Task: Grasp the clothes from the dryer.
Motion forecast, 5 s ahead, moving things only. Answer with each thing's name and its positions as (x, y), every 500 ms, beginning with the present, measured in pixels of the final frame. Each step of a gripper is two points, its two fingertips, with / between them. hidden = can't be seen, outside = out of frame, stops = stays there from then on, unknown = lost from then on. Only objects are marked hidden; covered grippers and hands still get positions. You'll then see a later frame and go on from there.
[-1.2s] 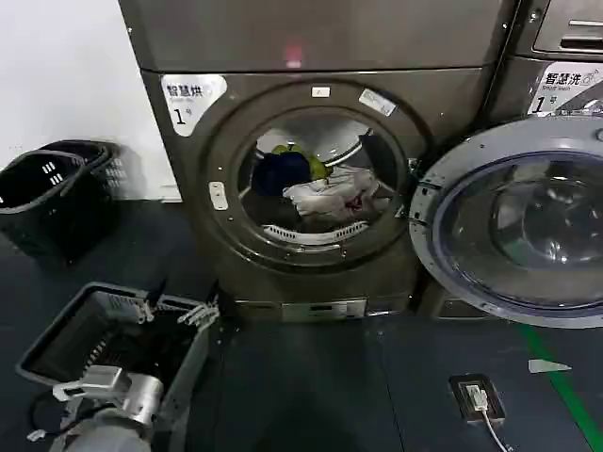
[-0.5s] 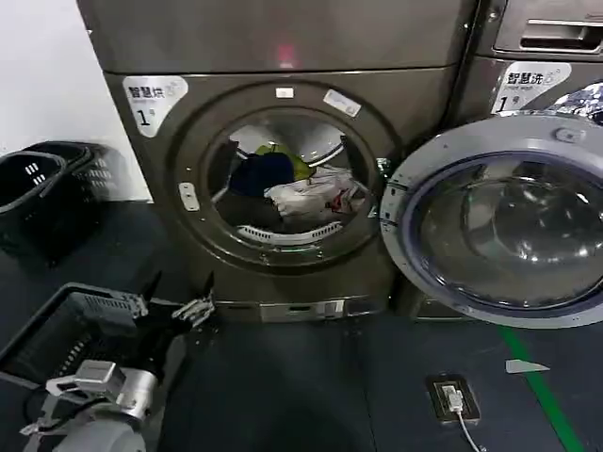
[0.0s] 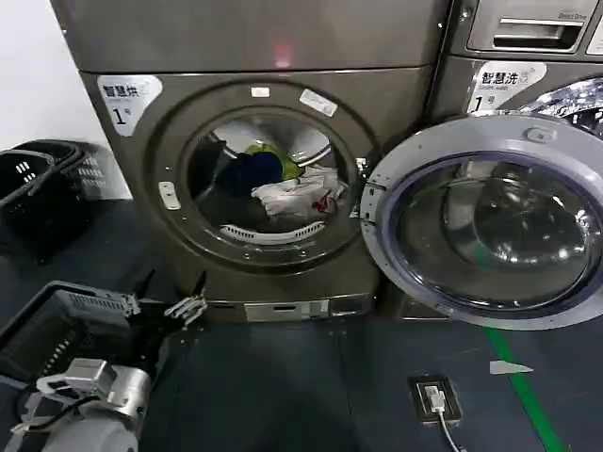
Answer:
white garment with red print: (301, 194) (279, 196) (257, 198) (253, 201) (255, 210) (256, 225) (256, 243) (256, 260) (256, 275) stops
robot's left gripper: (160, 270)/(202, 272) (155, 270)/(198, 271) (155, 269)/(198, 271) (154, 266)/(197, 268) (149, 265)/(193, 267) (149, 264)/(193, 266) (150, 265)/(194, 267) (151, 266)/(194, 268) (160, 262)/(203, 265) (184, 226)/(220, 226) (209, 198)/(239, 197)

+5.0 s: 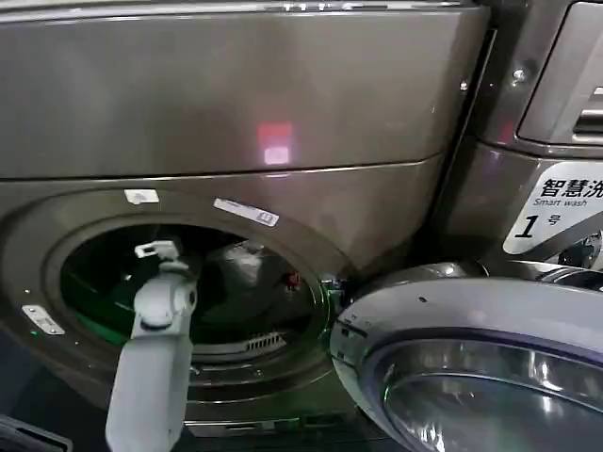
robot's left gripper: (209, 198)/(239, 197) (225, 174)/(253, 173) (240, 170)/(265, 171) (278, 193)/(296, 209) (277, 226)/(283, 249) (272, 248)/(274, 272) (271, 270)/(272, 277) (271, 275)/(271, 275) (280, 270)/(280, 270) (293, 221)/(293, 221) (258, 179)/(258, 179)

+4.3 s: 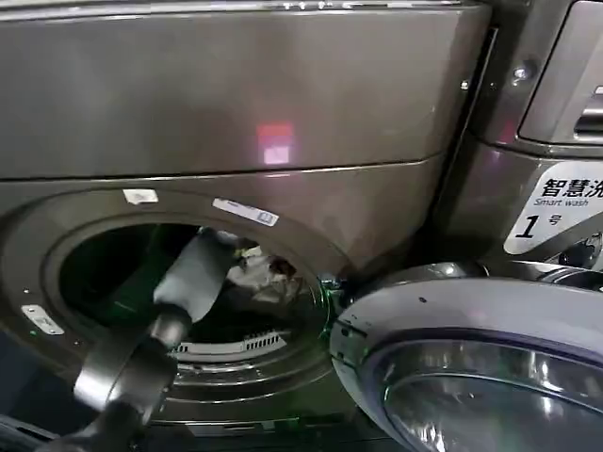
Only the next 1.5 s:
white garment with red print: (259, 269) (252, 269) (244, 269) (241, 271)
robot's left gripper: (298, 243)/(298, 243) (278, 192)/(278, 192) (228, 186)/(228, 186) (219, 191)/(219, 191)

